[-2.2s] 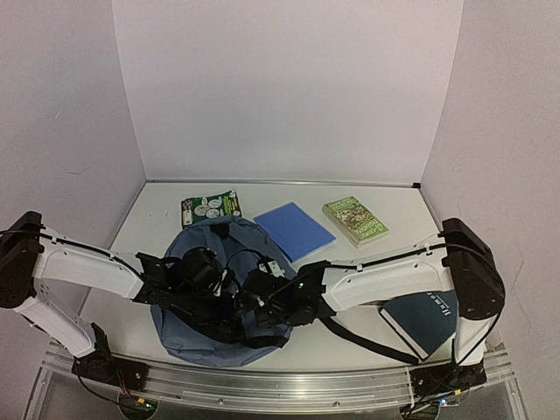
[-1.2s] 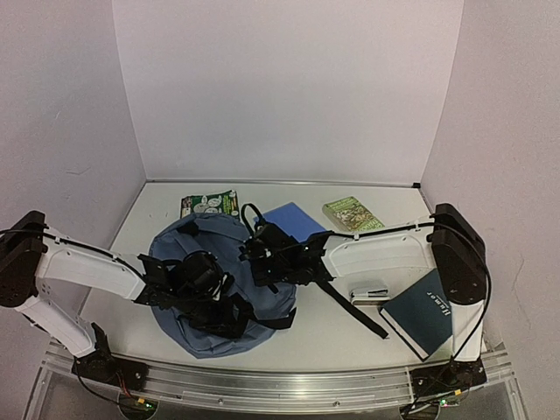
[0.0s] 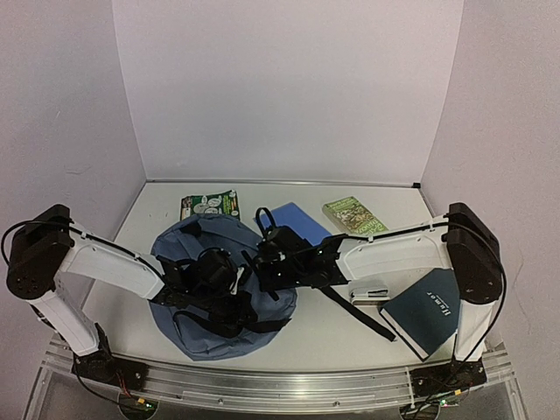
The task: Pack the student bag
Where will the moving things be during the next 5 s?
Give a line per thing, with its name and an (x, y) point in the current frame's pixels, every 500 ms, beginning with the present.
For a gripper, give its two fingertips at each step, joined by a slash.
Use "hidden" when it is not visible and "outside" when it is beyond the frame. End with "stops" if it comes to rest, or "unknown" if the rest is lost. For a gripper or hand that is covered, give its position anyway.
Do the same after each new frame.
blue backpack: (221, 287) (222, 287) (222, 287) (219, 288) (217, 287) (215, 287) (215, 287) (215, 287) (213, 282) (193, 251) (169, 214)
left gripper: (255, 320)/(246, 326) (256, 321)/(248, 327) (256, 321)/(248, 327) (253, 315)/(243, 321) (231, 267)/(207, 278) (191, 231)/(159, 250) (160, 222)/(129, 245) (163, 231)/(138, 251) (159, 222)/(144, 234) (160, 182)/(157, 187) (178, 145)/(172, 150)
right gripper: (259, 283)/(263, 291) (253, 271)/(258, 279) (243, 255)/(248, 263) (244, 249)/(249, 257) (283, 209)/(290, 223) (310, 197)/(318, 213) (320, 204)/(329, 220) (324, 205)/(332, 220) (327, 203)/(336, 219) stops

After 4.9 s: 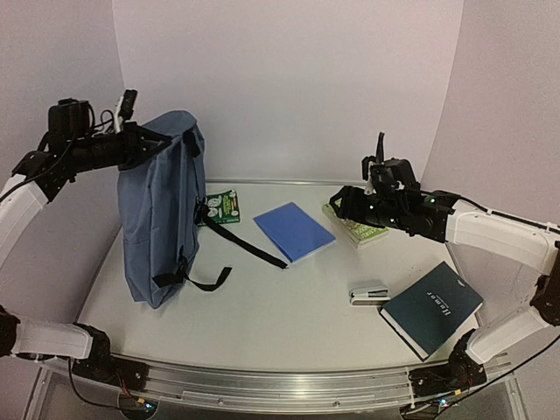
blue backpack: (163, 208) (196, 238) (230, 267) (239, 289) (235, 308) stops
left gripper: (172, 138)/(169, 143) (202, 172)/(186, 179) (232, 206)/(203, 216) (251, 247)/(212, 256) (264, 297)/(217, 301) (233, 278)/(190, 288) (191, 245)/(154, 265) (184, 256)/(155, 271) (182, 265)/(171, 270) stops
right gripper: (331, 200)/(339, 217) (326, 219)/(336, 233) (322, 238)/(332, 250) (319, 262)/(327, 272) (317, 291)/(322, 298) (293, 281)/(299, 289) (262, 263)/(272, 272) (247, 260)/(258, 271) (241, 262)/(253, 273) (260, 262)/(269, 271) (285, 261)/(290, 267)

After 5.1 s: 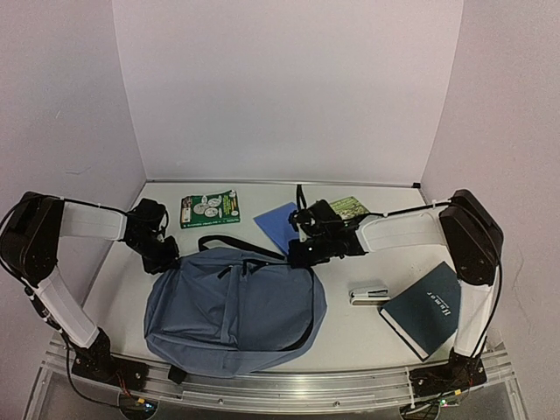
right gripper: (288, 261)/(293, 267) (270, 264)/(283, 275) (256, 271)/(276, 287) (248, 272)/(267, 286) (242, 269)/(261, 283) (241, 255)/(264, 267) (239, 255)/(248, 262) (241, 255)/(248, 262) (245, 256)/(250, 263) (245, 258)/(249, 263) (259, 259)/(263, 264)

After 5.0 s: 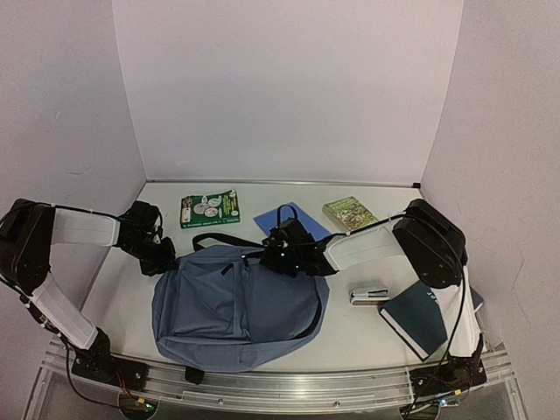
blue backpack: (237, 307) (235, 305) (231, 303) (230, 304) (230, 304) (231, 304) (231, 304) (230, 300) (228, 295) (227, 289) (228, 285)
left gripper: (178, 264)/(172, 269) (175, 262)/(169, 267) (174, 257)/(167, 263) (204, 220)/(199, 228) (270, 242)/(258, 249) (278, 249)/(268, 254) (285, 255)/(278, 259) (281, 248)/(275, 252) (274, 237)/(269, 242) (268, 227)/(263, 232) (271, 222)/(266, 227)
right gripper: (260, 259)/(264, 264) (283, 256)/(288, 261) (301, 267)/(306, 273) (308, 274)/(312, 280) (307, 274)/(312, 280) (307, 274)/(312, 280) (307, 275)/(312, 281) (294, 288)/(299, 294) (278, 305)/(282, 310) (262, 321)/(266, 326) (249, 327)/(255, 333)

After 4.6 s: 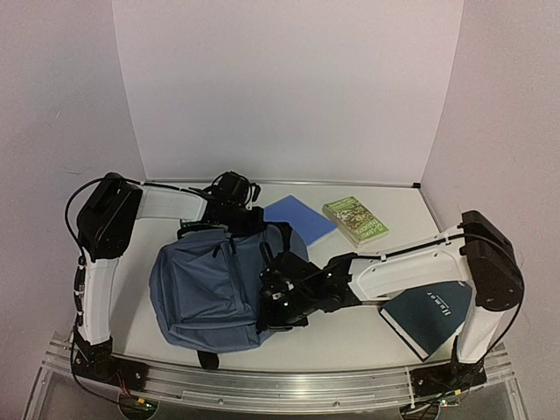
left gripper: (266, 224)/(262, 229) (273, 221)/(268, 227) (273, 203)/(265, 212) (280, 213)/(271, 222) (286, 223)/(276, 232) (293, 234)/(282, 241) (286, 239)/(277, 245) (278, 244)/(272, 249) (285, 237)/(280, 244) (286, 236)/(279, 245) (277, 245)/(269, 253)
right gripper: (257, 325)/(262, 331) (246, 327)/(252, 333) (300, 245)/(305, 256) (299, 249)/(304, 260) (298, 253)/(304, 263) (297, 257)/(303, 267) (299, 261)/(304, 270) (301, 264)/(306, 273) (296, 262)/(302, 271) (287, 265)/(292, 274) (282, 268)/(287, 276)

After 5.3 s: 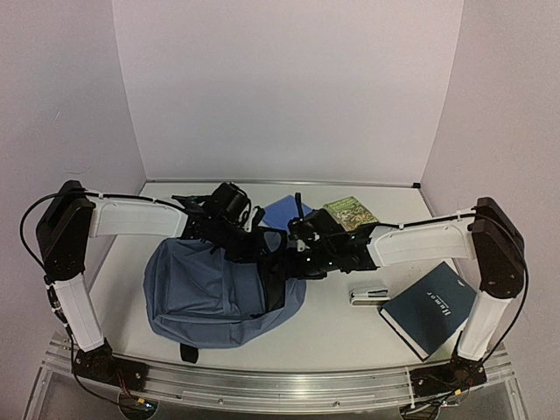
blue backpack: (223, 286) (223, 279) (227, 273) (235, 268) (236, 275) stops
dark teal Humor book: (431, 311) (431, 311) (431, 311) (431, 311) (431, 311) (431, 311) (423, 308) (414, 305) (405, 302) (395, 298) (386, 295)
white stapler: (369, 296) (369, 296) (369, 296) (369, 296) (369, 296) (369, 296) (365, 294) (359, 292) (354, 290) (348, 288) (343, 286)
left gripper: (270, 253)/(263, 259) (227, 240)/(221, 246) (197, 244)/(192, 249) (175, 259)/(170, 264) (181, 266)/(175, 272) (182, 267)/(176, 273) (183, 262)/(175, 269) (185, 255)/(174, 265) (186, 249)/(173, 260) (188, 243)/(172, 256) (189, 237)/(171, 251)
right gripper: (282, 268)/(287, 276) (289, 262)/(294, 270) (302, 259)/(307, 266) (320, 257)/(325, 264) (344, 249)/(385, 264) (411, 254)/(451, 285) (414, 258)/(449, 287) (413, 263)/(442, 287) (412, 267)/(435, 288) (410, 271)/(428, 288) (409, 275)/(421, 289)

